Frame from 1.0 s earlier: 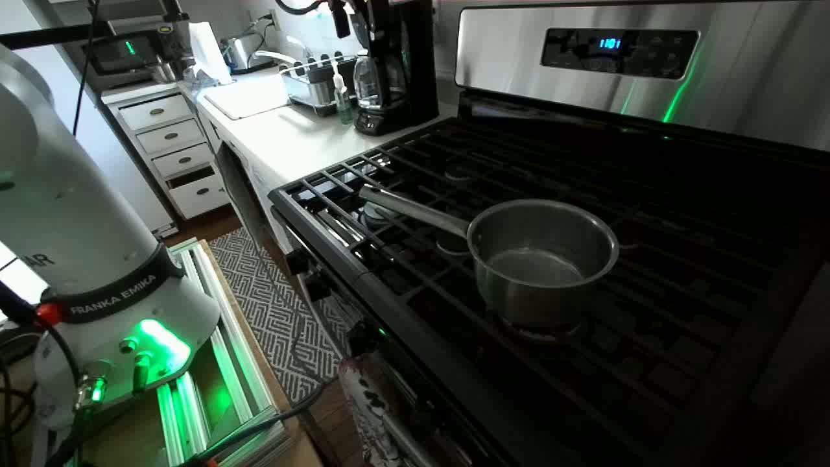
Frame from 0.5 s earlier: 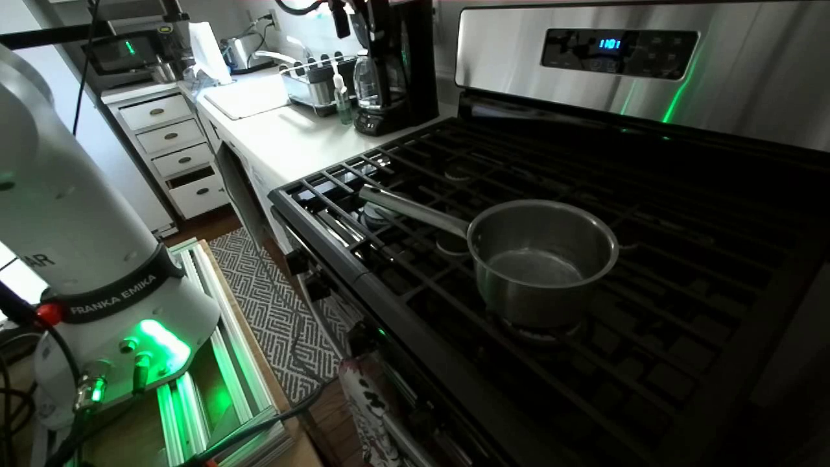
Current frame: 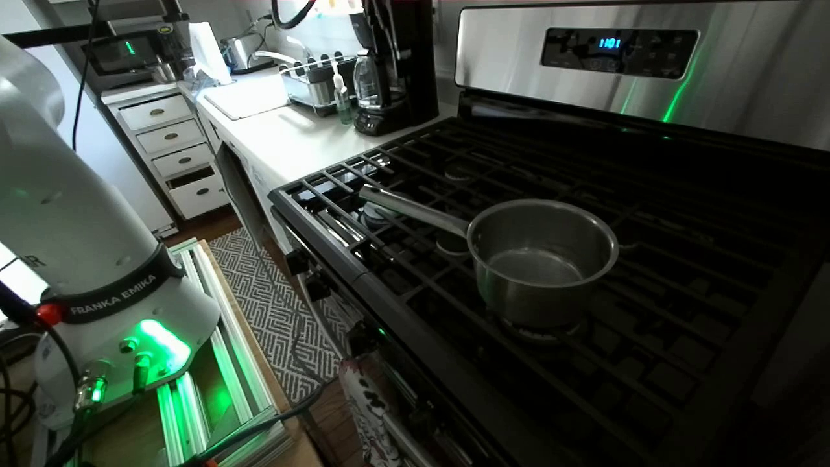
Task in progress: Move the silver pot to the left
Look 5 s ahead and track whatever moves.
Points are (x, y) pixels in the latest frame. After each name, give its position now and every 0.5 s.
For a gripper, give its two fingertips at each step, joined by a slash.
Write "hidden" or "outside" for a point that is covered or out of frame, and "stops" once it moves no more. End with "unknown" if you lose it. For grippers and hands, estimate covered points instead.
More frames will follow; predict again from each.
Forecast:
silver pot: (529, 257) (529, 257) (529, 257) (529, 257) (529, 257) (529, 257) (527, 250) (518, 232) (504, 213) (493, 203) (486, 199)
gripper: (406, 77)/(387, 56) (439, 136)/(436, 113) (411, 203)/(432, 175) (403, 230)/(428, 203) (409, 227)/(421, 215) (412, 224)/(421, 215) (412, 223)/(420, 213) (408, 214)/(414, 204) (401, 206)/(403, 196) (399, 203)/(398, 194) (397, 204)/(396, 195)

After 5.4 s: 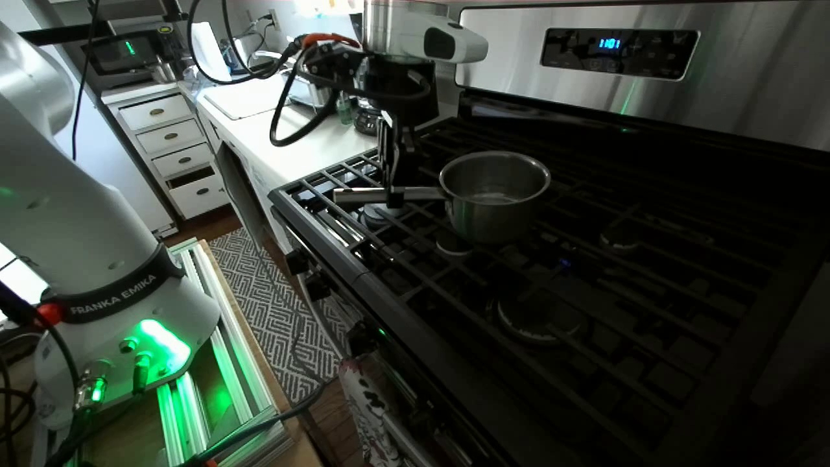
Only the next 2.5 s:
gripper: (395, 207)/(392, 199) (400, 210)/(393, 203) (403, 212)/(394, 206) (404, 217)/(382, 203) (430, 177)/(394, 162) (460, 80)/(420, 78)

